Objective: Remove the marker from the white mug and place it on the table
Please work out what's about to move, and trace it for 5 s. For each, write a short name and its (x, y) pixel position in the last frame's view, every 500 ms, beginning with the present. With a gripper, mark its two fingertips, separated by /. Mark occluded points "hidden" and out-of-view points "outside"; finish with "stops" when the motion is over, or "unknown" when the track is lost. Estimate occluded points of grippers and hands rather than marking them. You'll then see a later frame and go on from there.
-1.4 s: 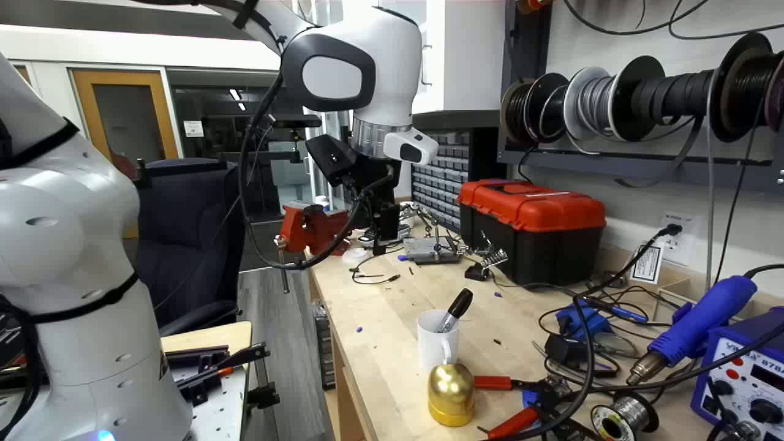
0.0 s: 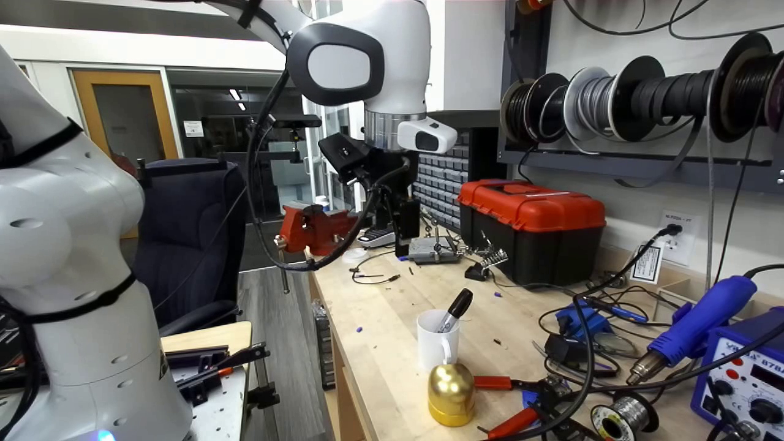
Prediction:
grey marker with black cap: (447, 322) (447, 322) (447, 322) (447, 322) (447, 322) (447, 322) (447, 322) (445, 323) (438, 315) (434, 291) (423, 268)
gripper: (401, 255)/(382, 231) (435, 260)/(414, 237) (452, 280)/(431, 256) (464, 295)/(443, 269) (470, 309)/(449, 281) (473, 316)/(451, 288) (467, 316)/(454, 299) (462, 312)/(458, 306) (457, 306)/(453, 301) (450, 276)/(445, 272) (444, 239)/(440, 236)

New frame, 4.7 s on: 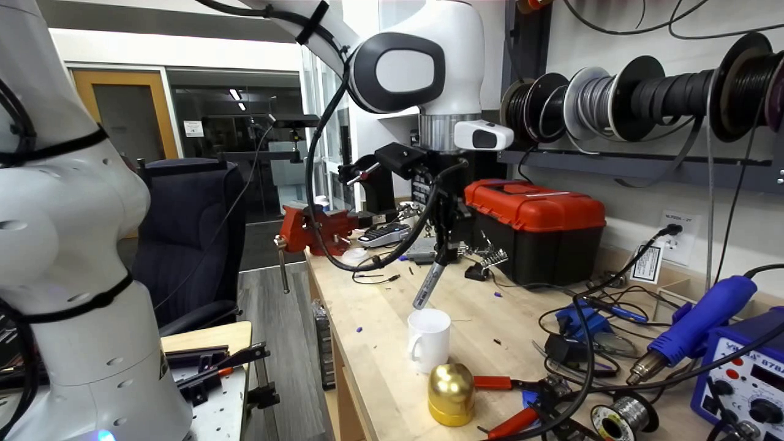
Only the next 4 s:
grey marker with black cap: (432, 278) (414, 258) (396, 239) (400, 245) (403, 257) (406, 272) (408, 287) (411, 294) (415, 302)
gripper: (449, 259)/(445, 255) (428, 226)/(424, 223) (412, 221)/(407, 218) (416, 231)/(412, 228) (422, 240)/(417, 237) (423, 261)/(419, 258) (424, 279)/(420, 275) (426, 285)/(420, 279) (437, 288)/(420, 271)

